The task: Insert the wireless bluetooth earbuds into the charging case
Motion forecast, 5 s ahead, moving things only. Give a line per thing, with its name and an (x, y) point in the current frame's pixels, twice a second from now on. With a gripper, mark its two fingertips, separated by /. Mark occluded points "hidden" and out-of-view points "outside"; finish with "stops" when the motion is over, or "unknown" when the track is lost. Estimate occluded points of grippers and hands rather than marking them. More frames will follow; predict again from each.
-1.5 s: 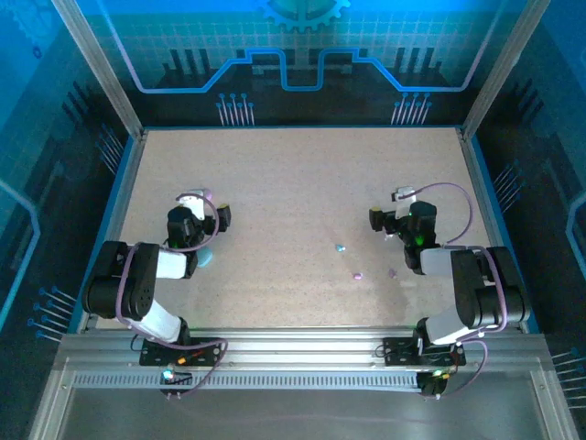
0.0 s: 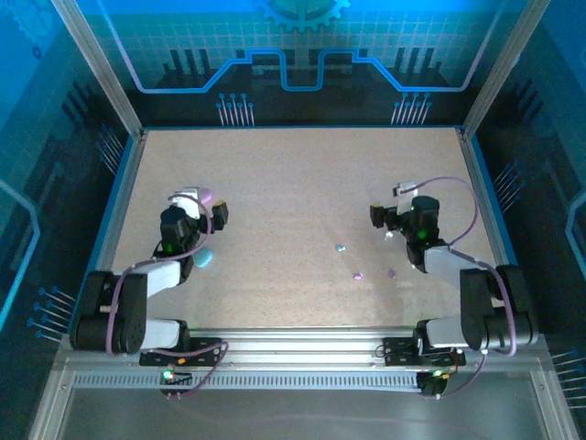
robot's left gripper: (189, 202)/(220, 202) (179, 191)/(208, 180) (190, 187)/(216, 179) (190, 189)/(216, 183) (197, 193)/(219, 190) (202, 197)/(220, 197) (203, 198)/(219, 198) (206, 199)/(218, 200) (233, 207)/(244, 210) (281, 232)/(291, 239) (279, 236)/(289, 244)
robot's right gripper: (377, 205)/(407, 199) (371, 187)/(395, 189) (356, 195)/(378, 193) (369, 194)/(394, 196) (369, 195)/(392, 198) (368, 197)/(392, 201) (369, 197)/(392, 202) (369, 197)/(393, 202) (370, 199)/(393, 205) (371, 205)/(395, 214) (372, 205)/(395, 214)

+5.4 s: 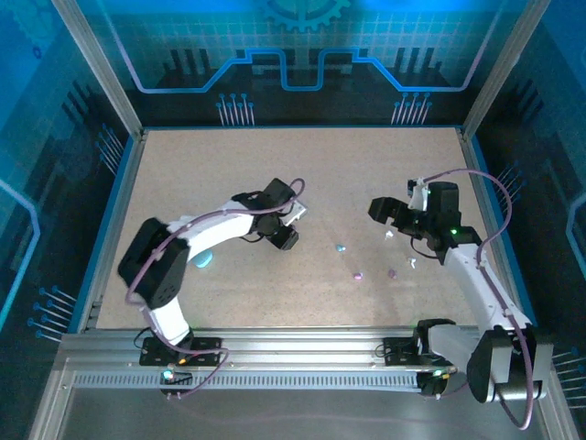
pink charging case: (287, 230) (300, 228) (302, 229) (302, 229) (301, 229) (305, 197) (302, 182) (302, 184) (301, 186) (301, 190) (300, 191)
robot's left gripper: (282, 234)/(291, 241) (298, 225)/(303, 237) (301, 226)/(305, 238) (301, 226)/(305, 238) (300, 225)/(305, 239) (276, 201)/(289, 224) (285, 185)/(297, 208) (294, 180)/(304, 201) (297, 181)/(303, 193) (298, 184)/(304, 197) (298, 187)/(303, 200)
robot's right gripper: (371, 207)/(392, 216) (350, 204)/(360, 209) (316, 214)/(327, 218) (306, 221)/(315, 225) (304, 226)/(309, 227) (311, 195)/(312, 198) (309, 177)/(309, 181) (308, 178)/(309, 182) (306, 180)/(307, 186) (309, 184)/(314, 191) (304, 191)/(307, 195)

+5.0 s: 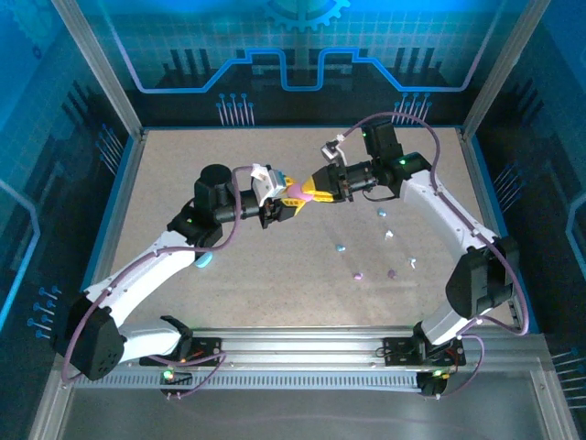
pink charging case: (300, 191) (301, 186) (301, 182) (300, 181) (301, 181) (308, 191) (316, 202) (316, 202) (315, 204) (316, 207) (318, 210)
robot's left gripper: (298, 187)/(303, 200) (291, 180)/(301, 202) (295, 174)/(303, 194) (297, 175)/(304, 192) (298, 179)/(303, 191) (305, 189)/(309, 200) (314, 200)/(317, 210) (314, 201)/(317, 211) (313, 203)/(316, 213) (316, 209)/(318, 219) (317, 210)/(318, 220)
robot's right gripper: (304, 191)/(307, 195) (306, 185)/(307, 189) (306, 179)/(306, 183) (306, 179)/(306, 183) (306, 179)/(307, 186) (329, 190)/(340, 181) (326, 205)/(336, 188) (325, 209)/(335, 191) (325, 203)/(336, 185) (324, 201)/(334, 185) (319, 200)/(321, 192)

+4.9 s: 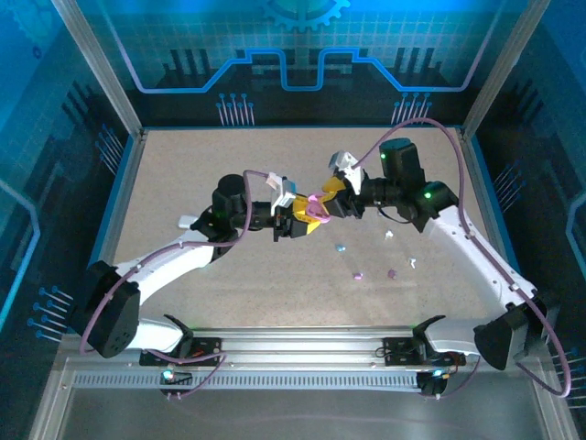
pink charging case: (318, 209) (318, 212) (318, 210) (319, 208) (319, 207) (319, 207) (319, 207) (319, 207) (319, 203) (312, 201) (306, 200)
robot's right gripper: (320, 201)/(324, 190) (318, 201)/(319, 198) (319, 199)/(319, 197) (321, 196)/(321, 194) (321, 195)/(322, 192) (321, 194)/(321, 192) (320, 194)/(321, 191) (321, 193)/(321, 191) (319, 197)/(323, 184) (356, 156)/(373, 150) (367, 240)/(380, 246)

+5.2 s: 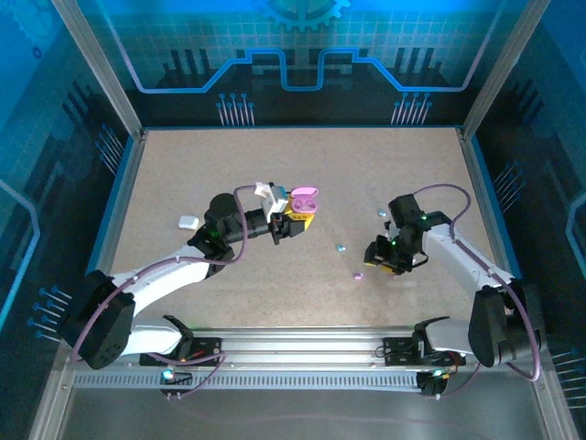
pink earbud: (392, 273) (392, 273) (392, 273) (392, 273) (392, 273) (393, 273) (393, 273) (393, 273) (376, 247) (347, 214) (343, 201)
robot's right gripper: (368, 262)/(381, 268) (388, 264)/(397, 268) (388, 267)/(397, 270) (388, 269)/(395, 271) (387, 270)/(395, 273) (388, 270)/(394, 272) (388, 271)/(394, 272) (389, 271)/(393, 272) (371, 241)/(375, 243) (346, 207)/(347, 209) (342, 193)/(343, 195)

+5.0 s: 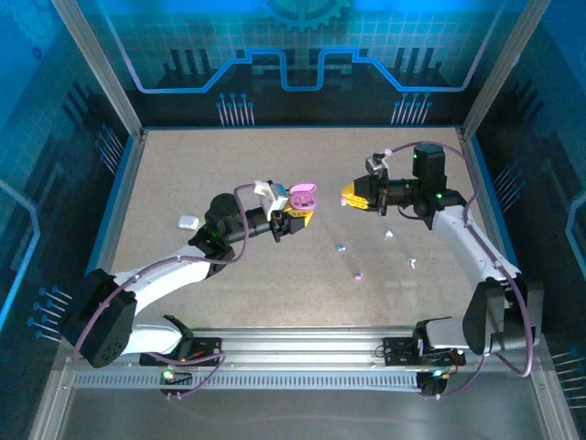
pink earbud: (343, 201) (327, 192) (317, 196) (314, 197) (312, 198) (312, 200) stops
robot's right gripper: (343, 193)/(343, 196) (326, 185)/(326, 186) (316, 189)/(317, 190) (313, 189)/(314, 190) (311, 191)/(313, 192) (310, 193)/(314, 195) (311, 192)/(319, 194) (319, 190)/(326, 191) (368, 203)/(376, 207) (354, 255)/(364, 259) (347, 260)/(359, 262)

